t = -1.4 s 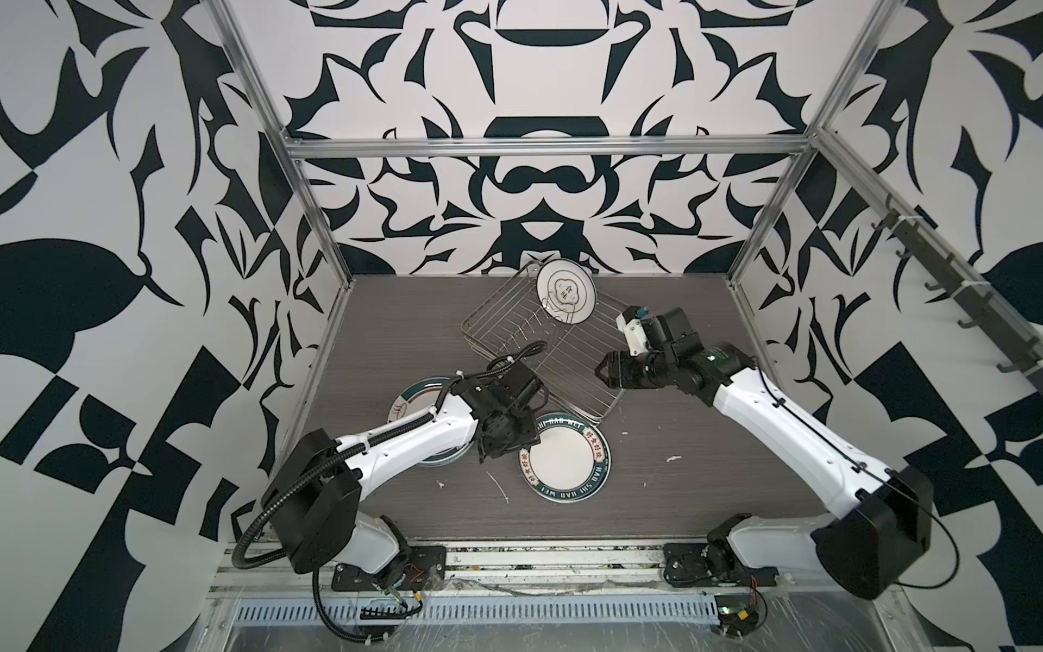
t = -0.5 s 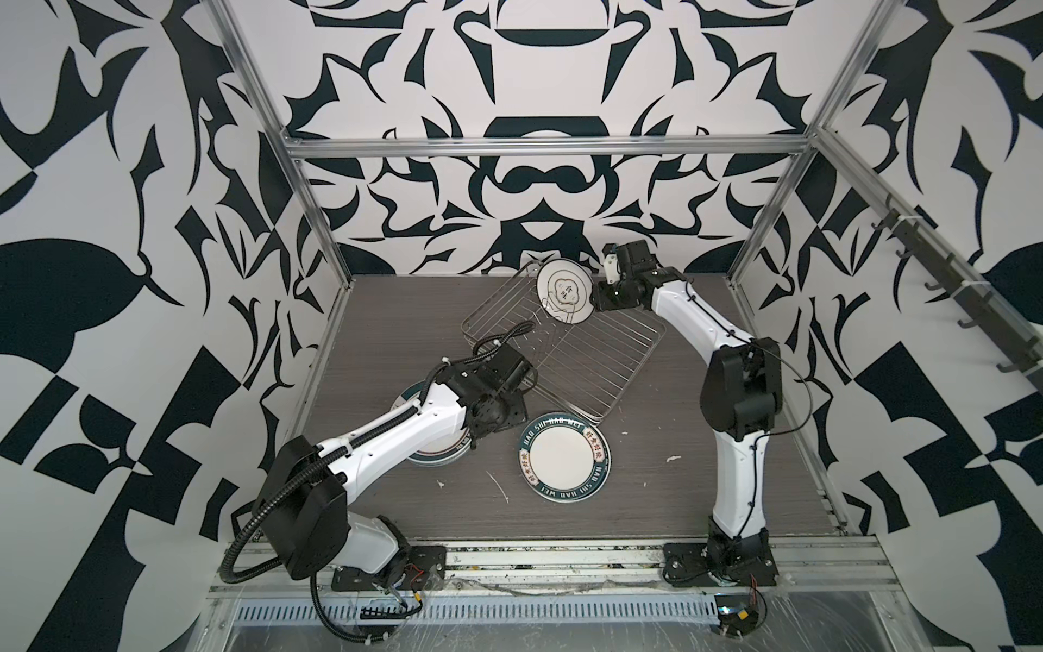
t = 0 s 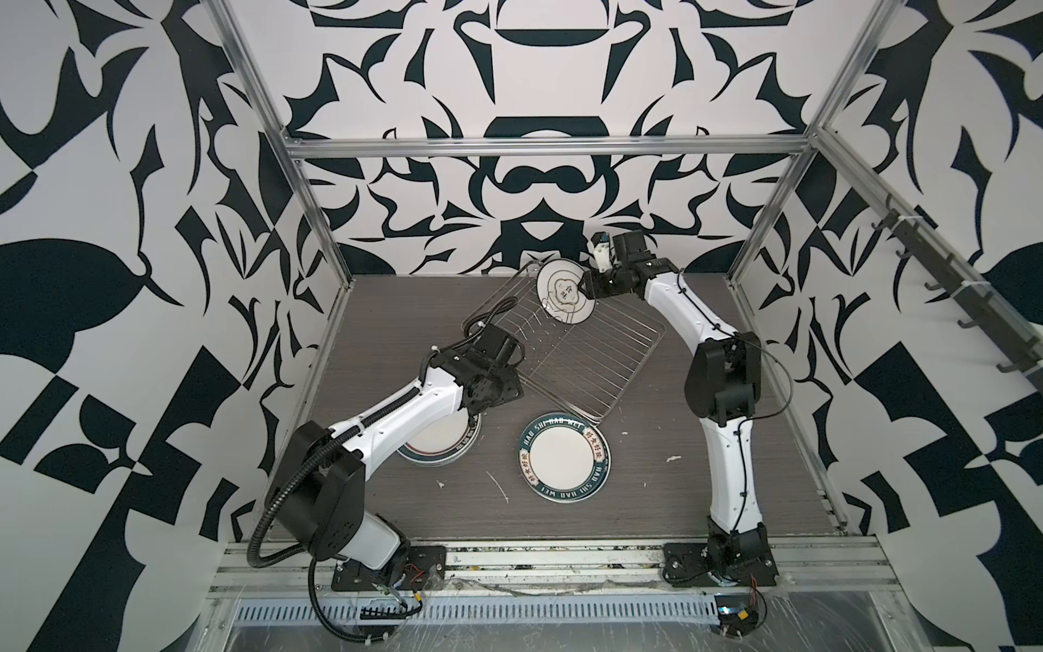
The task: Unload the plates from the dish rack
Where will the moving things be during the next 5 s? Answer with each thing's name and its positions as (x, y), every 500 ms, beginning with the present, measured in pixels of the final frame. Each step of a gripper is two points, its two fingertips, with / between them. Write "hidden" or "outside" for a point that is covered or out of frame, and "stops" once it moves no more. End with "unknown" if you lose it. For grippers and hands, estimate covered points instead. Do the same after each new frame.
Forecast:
white plate with black emblem: (566, 292) (567, 288) (568, 284) (573, 275) (583, 259) (589, 261) (563, 311) (548, 343) (546, 358) (542, 376) (531, 406)
wire dish rack: (562, 337) (564, 335) (566, 332) (569, 329) (573, 326) stops
robot's left gripper: (488, 398)/(516, 388) (501, 389)/(528, 380) (511, 386)/(537, 378) (517, 387)/(542, 379) (524, 384)/(549, 376) (537, 375)/(562, 367) (510, 387)/(537, 378) (505, 389)/(529, 380) (512, 387)/(522, 382) (519, 389)/(524, 385) (499, 413)/(501, 412)
robot's right gripper: (578, 287)/(594, 284) (577, 289)/(586, 287) (581, 285)/(586, 284) (586, 280)/(588, 279) (601, 263)/(603, 262) (606, 267)/(609, 266) (599, 307)/(601, 309) (565, 361)/(566, 362) (560, 379)/(562, 381) (566, 388)/(567, 389) (576, 398)/(591, 402)

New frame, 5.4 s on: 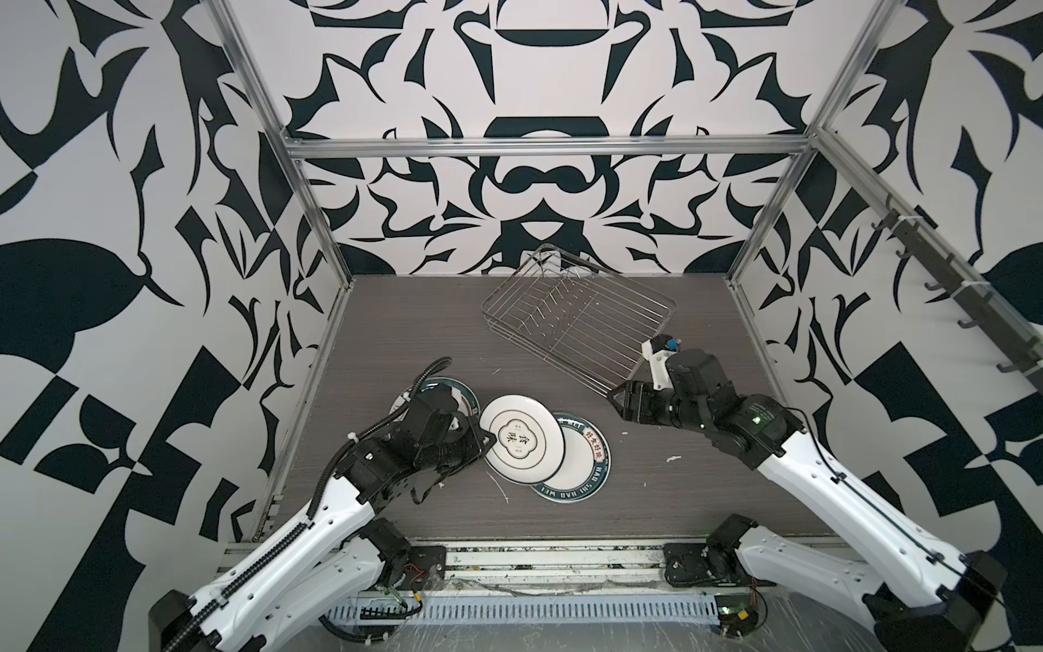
white plate with black emblem: (521, 438) (529, 450) (537, 454) (548, 448) (552, 452) (557, 453) stops
robot's left gripper: (494, 441)/(495, 440) (501, 455)/(503, 454) (509, 456)/(511, 454) (519, 450)/(522, 448) (518, 459)/(528, 454) (513, 457)/(531, 449) (520, 454)/(541, 446) (520, 452)/(546, 444) (517, 453)/(547, 446) (459, 404)/(505, 391) (396, 377)/(444, 362)
robot's right gripper: (608, 396)/(634, 399) (615, 400)/(643, 402) (617, 401)/(646, 403) (622, 409)/(653, 411) (626, 418)/(659, 419) (627, 420)/(660, 421) (626, 422)/(668, 423) (627, 425)/(670, 425) (629, 426)/(672, 427) (662, 403)/(711, 409) (699, 384)/(751, 396)

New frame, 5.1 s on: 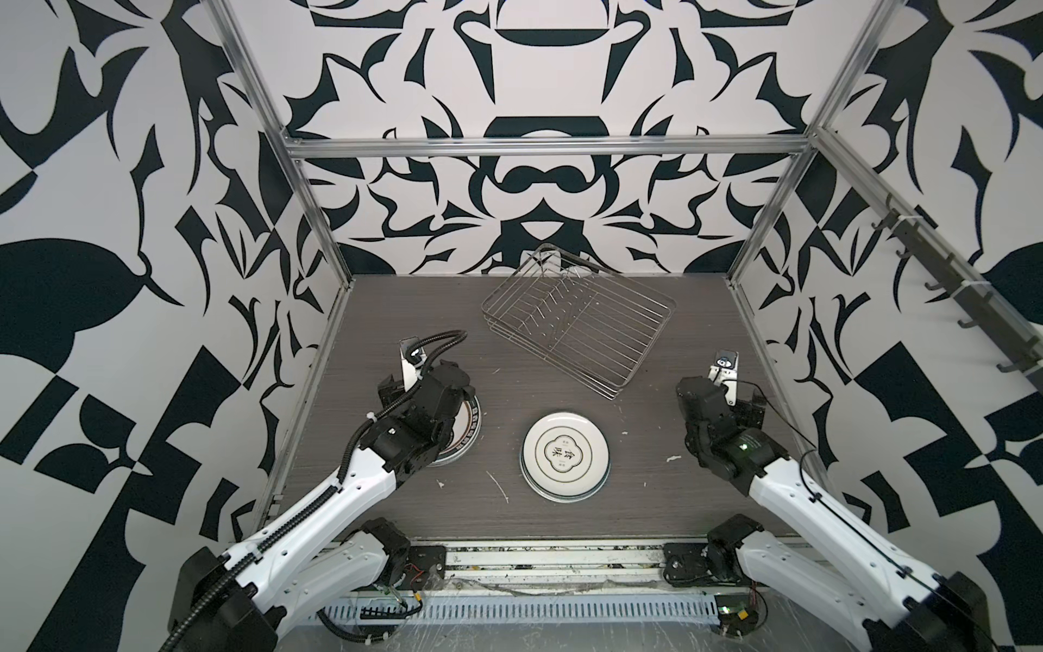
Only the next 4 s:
robot's left gripper: (393, 376)/(440, 362) (370, 368)/(414, 353) (369, 368)/(412, 355) (362, 369)/(405, 356) (367, 388)/(408, 376) (367, 384)/(407, 372) (375, 369)/(413, 362) (380, 372)/(420, 366) unknown
robot's right gripper: (702, 380)/(754, 392) (690, 374)/(738, 383) (673, 381)/(718, 386) (666, 380)/(711, 384) (661, 379)/(705, 380) stops

